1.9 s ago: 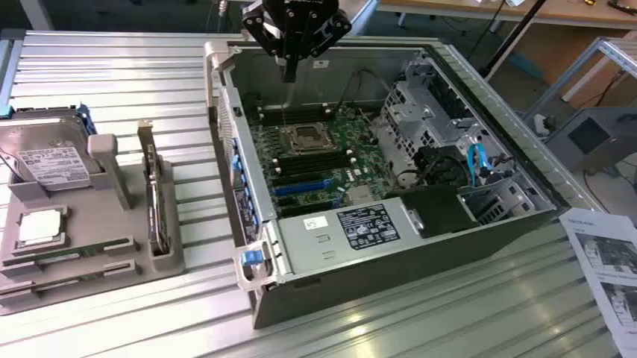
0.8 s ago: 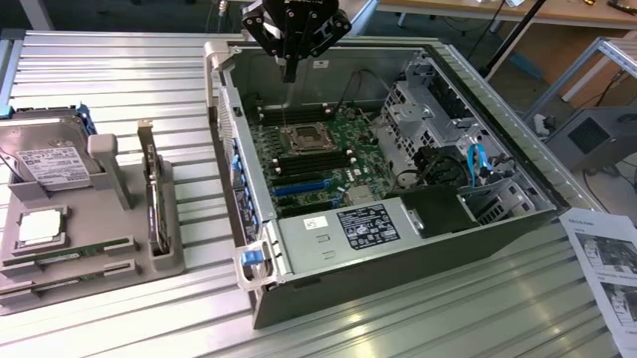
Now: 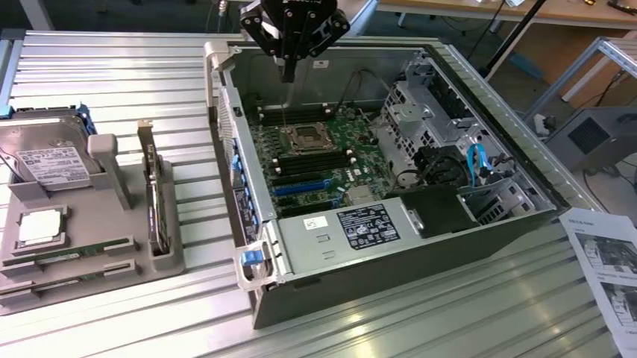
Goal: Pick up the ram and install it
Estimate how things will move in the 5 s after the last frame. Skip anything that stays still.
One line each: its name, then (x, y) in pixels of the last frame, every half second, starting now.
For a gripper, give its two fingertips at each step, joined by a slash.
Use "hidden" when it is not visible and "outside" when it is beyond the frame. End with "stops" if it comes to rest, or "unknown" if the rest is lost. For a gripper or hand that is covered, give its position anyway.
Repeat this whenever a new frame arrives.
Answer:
black robot gripper: (285, 81)/(290, 81) (281, 82)/(286, 82) (276, 82)/(281, 82) (270, 82)/(275, 82) (263, 82)/(268, 82) (256, 82)/(261, 82) (247, 82)/(252, 82) (238, 83)/(243, 83) (226, 83)/(231, 83) (214, 84)/(219, 84) (202, 84)/(207, 84)

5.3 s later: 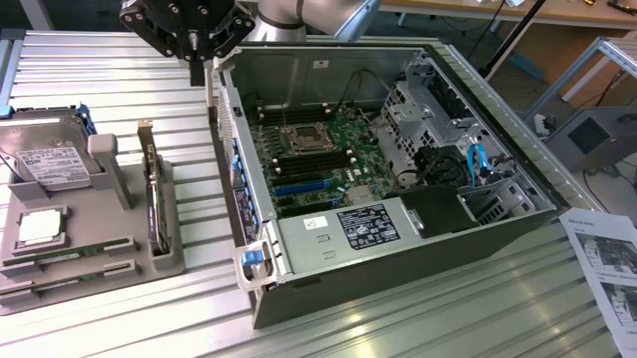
black robot gripper: (195, 85)/(200, 85) (184, 86)/(189, 86) (173, 86)/(178, 86) (157, 86)/(162, 86) (142, 87)/(147, 87) (128, 88)/(133, 88) (112, 88)/(117, 88) (98, 89)/(103, 89) (83, 90)/(88, 90) (67, 90)/(72, 90) (51, 91)/(56, 91)

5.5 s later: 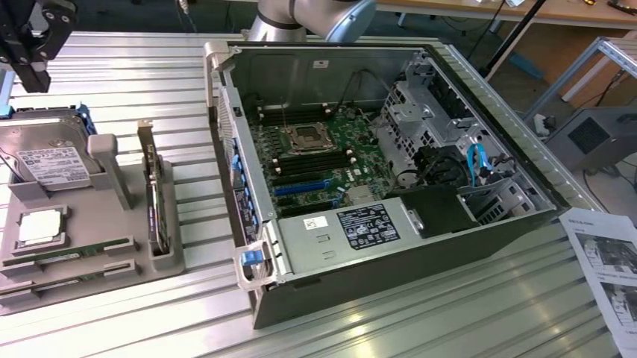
black robot gripper: (35, 92)/(40, 92) (31, 92)/(36, 92) (30, 93)/(35, 93) (30, 94)/(35, 94) (29, 101)/(34, 101) (28, 107)/(33, 107) (26, 114)/(31, 114) (25, 120)/(30, 120) (23, 128)/(28, 127) (22, 135)/(28, 134) (22, 136)/(28, 136)

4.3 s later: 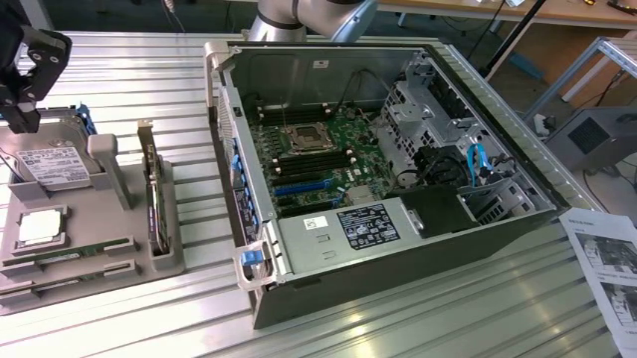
black robot gripper: (23, 132)/(28, 131) (22, 136)/(28, 135) (22, 137)/(28, 137) (22, 139)/(28, 138) (21, 140)/(27, 140) (21, 142)/(27, 142) (21, 142)/(27, 142) stops

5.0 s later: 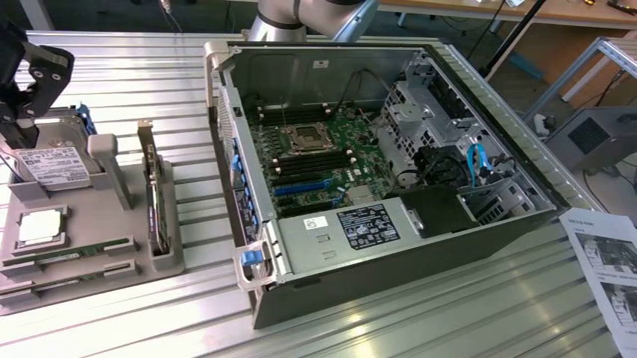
black robot gripper: (21, 147)/(27, 147) (19, 154)/(25, 154) (17, 161)/(23, 161) (16, 168)/(22, 168) stops

